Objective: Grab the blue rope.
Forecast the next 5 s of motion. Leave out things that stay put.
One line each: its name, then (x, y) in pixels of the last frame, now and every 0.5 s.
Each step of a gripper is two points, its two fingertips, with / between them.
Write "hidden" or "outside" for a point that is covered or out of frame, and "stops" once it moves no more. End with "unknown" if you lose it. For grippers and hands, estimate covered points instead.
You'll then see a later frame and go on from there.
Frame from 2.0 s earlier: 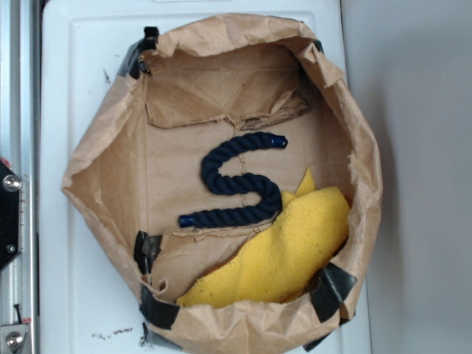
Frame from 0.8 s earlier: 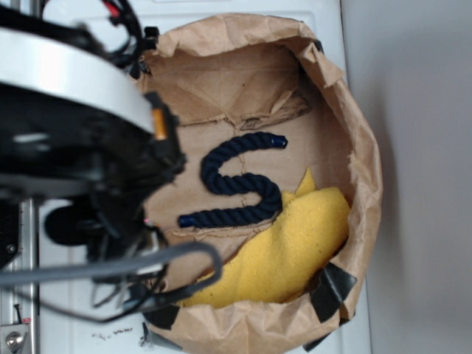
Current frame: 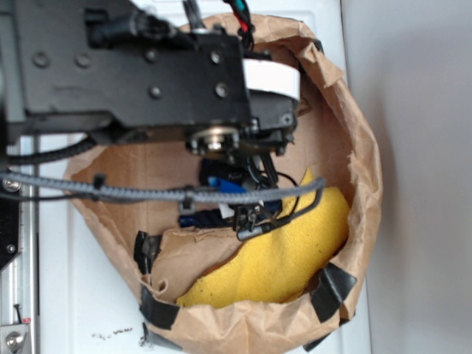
black robot gripper: (237, 142)/(237, 198) (238, 142)/(237, 198) (241, 138)/(244, 193) (248, 130)/(259, 181) (255, 122)/(274, 170) (267, 119)/(283, 165) (270, 119)/(284, 162) (267, 125)/(279, 157) (254, 129)/(266, 159) (236, 120)/(253, 167) (226, 124)/(248, 166)

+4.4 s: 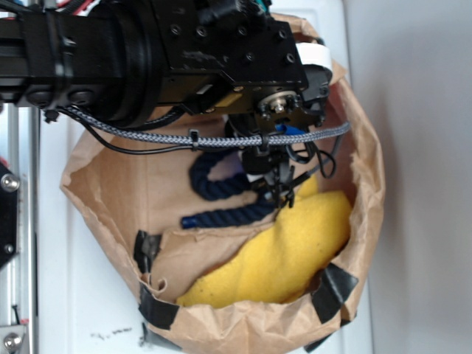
black robot gripper: (237, 119)/(254, 167) (228, 123)/(249, 166) (218, 127)/(244, 165) (214, 129)/(242, 165) (207, 129)/(235, 168) (199, 132)/(222, 175) (202, 135)/(229, 178) (189, 133)/(224, 169) (185, 127)/(224, 157) (192, 122)/(233, 149) (194, 133)/(235, 159)

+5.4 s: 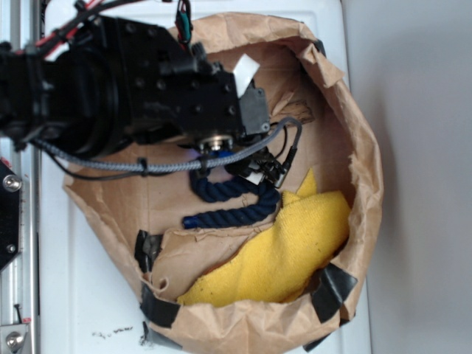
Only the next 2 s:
blue rope: (232, 184) (232, 191) (235, 194) (228, 198) (222, 203)
black robot gripper: (202, 144)/(240, 168) (219, 154)/(253, 176) (235, 165)/(253, 179) (226, 169)/(243, 183) (217, 173)/(234, 187)

